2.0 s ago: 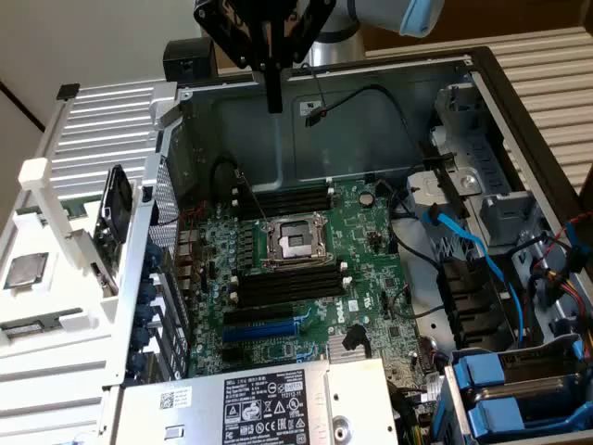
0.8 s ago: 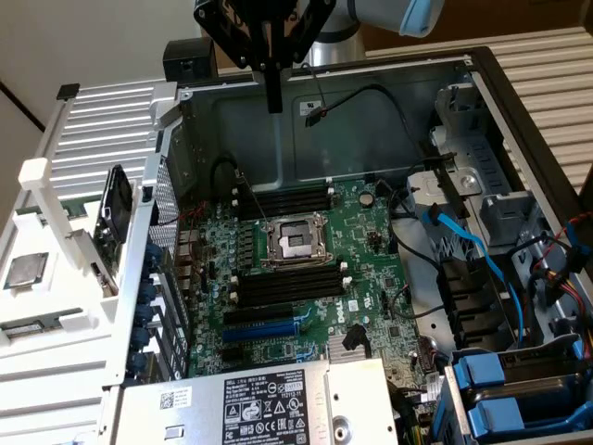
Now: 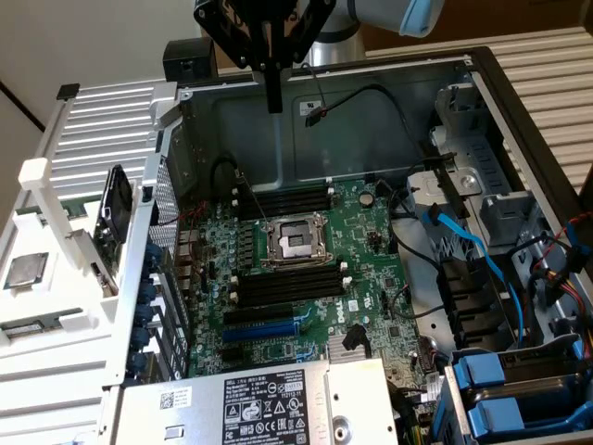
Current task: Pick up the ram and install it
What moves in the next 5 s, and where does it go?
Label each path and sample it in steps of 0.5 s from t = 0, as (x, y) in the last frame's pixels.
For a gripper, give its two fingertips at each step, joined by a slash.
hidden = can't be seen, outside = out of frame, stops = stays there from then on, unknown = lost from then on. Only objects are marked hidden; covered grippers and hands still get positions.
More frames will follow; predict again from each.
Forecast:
black robot gripper: (271, 112)/(279, 111) (259, 113)/(267, 112) (239, 116)/(246, 115) (205, 120)/(211, 119) (171, 123)/(178, 122) (142, 126)/(149, 125) (118, 129)/(126, 129) (95, 133)/(102, 132) (72, 137)/(80, 136) (46, 148)/(53, 147) (24, 160)/(31, 159)

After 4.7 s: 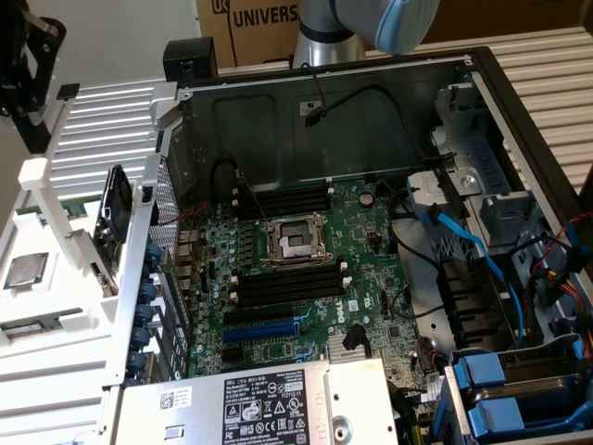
black robot gripper: (35, 152)/(43, 151) (16, 165)/(24, 164) (5, 172)/(12, 172) outside outside outside outside outside outside outside outside

